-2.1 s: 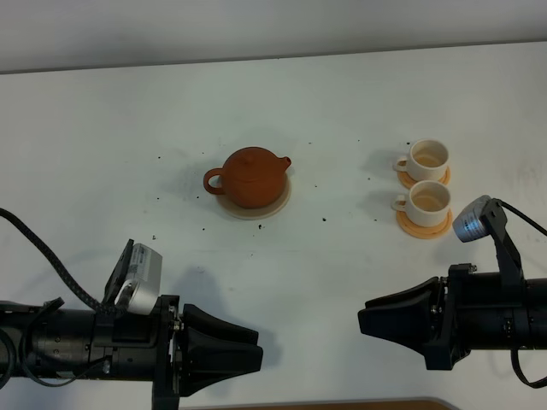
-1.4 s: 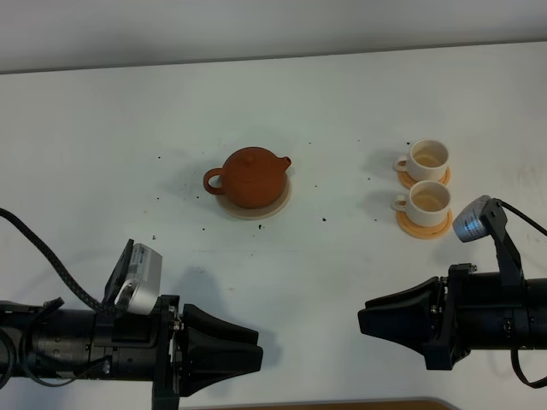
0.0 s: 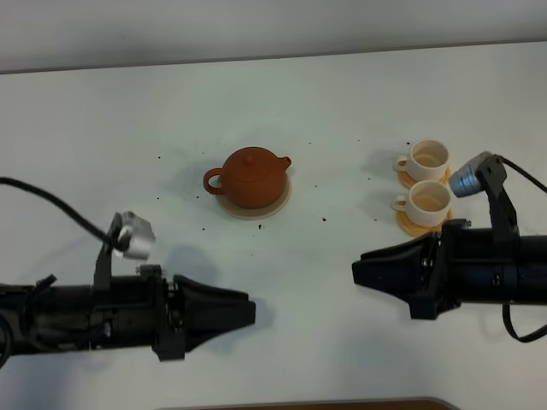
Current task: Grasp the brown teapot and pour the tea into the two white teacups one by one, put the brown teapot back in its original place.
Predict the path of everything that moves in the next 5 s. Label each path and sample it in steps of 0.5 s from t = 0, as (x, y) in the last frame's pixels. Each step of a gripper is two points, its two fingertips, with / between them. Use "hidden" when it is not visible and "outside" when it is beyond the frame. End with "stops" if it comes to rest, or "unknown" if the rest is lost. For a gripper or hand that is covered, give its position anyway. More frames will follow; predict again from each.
left gripper: (248, 299)/(255, 313) (244, 261)/(243, 271) (229, 235)/(227, 246) (227, 231)/(224, 242) (227, 231)/(224, 242) (227, 232)/(225, 243) (226, 230)/(224, 241) (223, 224)/(221, 235) (220, 220)/(219, 231) (217, 200)/(214, 211) (211, 163)/(206, 174)
right gripper: (362, 257)/(353, 272) (389, 223)/(378, 237) outside outside outside outside outside outside outside outside outside

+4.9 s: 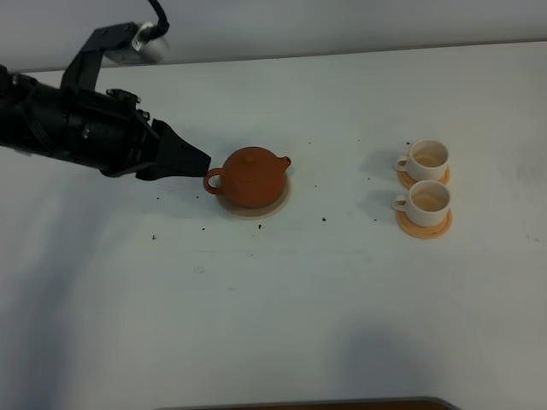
left gripper: (210, 160)/(206, 172) (213, 177)/(207, 187) (200, 179)/(195, 189) (180, 174)/(177, 185) (216, 143)/(216, 157) (214, 147)/(217, 168) (204, 156)/(205, 179) (202, 160)/(203, 183) (201, 164)/(201, 187) (205, 161)/(206, 184) (210, 168)/(211, 188)

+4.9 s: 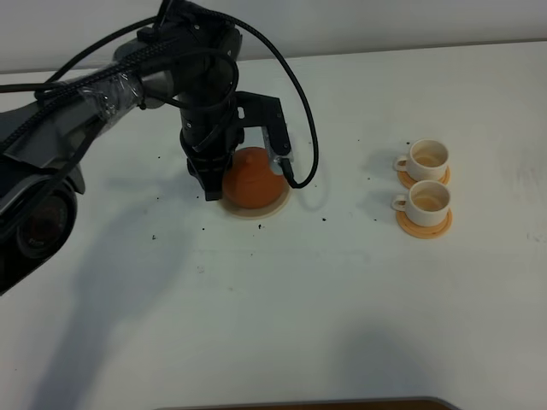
brown teapot: (251, 178) (251, 178) (253, 178) (254, 177) (253, 177) (261, 169) (283, 146) (316, 137) (340, 135) (354, 133) (354, 120)
left gripper: (209, 167)/(210, 188) (213, 175)/(214, 188) (214, 177)/(214, 184) (215, 175)/(215, 182) (213, 174)/(213, 181) (221, 166)/(221, 172) (244, 146)/(244, 153) (277, 136)/(277, 143) (301, 132)/(301, 138) (315, 128)/(315, 135) (315, 112)/(314, 118)

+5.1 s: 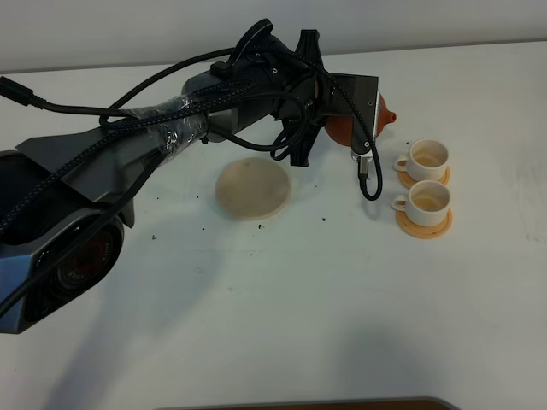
brown teapot: (354, 117) (371, 116) (384, 115) (398, 113) (402, 108) (402, 100) (405, 104) (406, 107) (411, 104) (412, 102) (414, 99)
left gripper: (315, 108)/(314, 115) (333, 104)/(331, 111) (350, 98)/(348, 104) (367, 91)/(364, 97) (375, 82)/(372, 88) (378, 72)/(374, 77) (385, 74)/(381, 80) (390, 75)/(385, 80) (396, 72)/(391, 77) (399, 69)/(394, 74) (401, 66)/(396, 71)

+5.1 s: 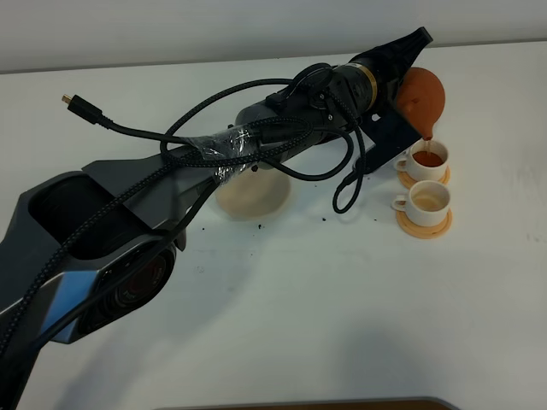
brown teapot: (415, 98) (410, 96) (412, 95) (414, 94) (416, 93) (414, 93) (396, 99) (349, 120) (333, 158) (345, 168) (346, 172)
left gripper: (402, 66)/(397, 71) (398, 63)/(393, 68) (402, 62)/(397, 68) (404, 62)/(398, 67) (405, 61)/(400, 66) (397, 63)/(392, 68) (369, 74)/(365, 80) (310, 111)/(309, 118) (294, 158)/(296, 164) (304, 170)/(307, 177) (305, 162)/(304, 168)

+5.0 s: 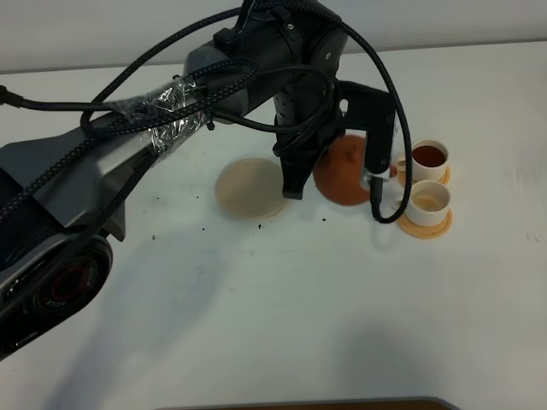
brown teapot: (347, 170) (328, 199) (349, 159) (363, 157) (377, 155) (386, 152) (395, 145) (400, 146) (398, 147) (404, 146) (408, 149)
left gripper: (307, 160)/(305, 167) (290, 183)/(287, 190) (314, 140)/(310, 146) (330, 132)/(327, 138) (347, 125)/(343, 130) (362, 119)/(357, 124) (375, 110)/(370, 115) (384, 109)/(379, 114) (386, 111)/(380, 115) (393, 109)/(387, 113) (398, 113)/(392, 117)

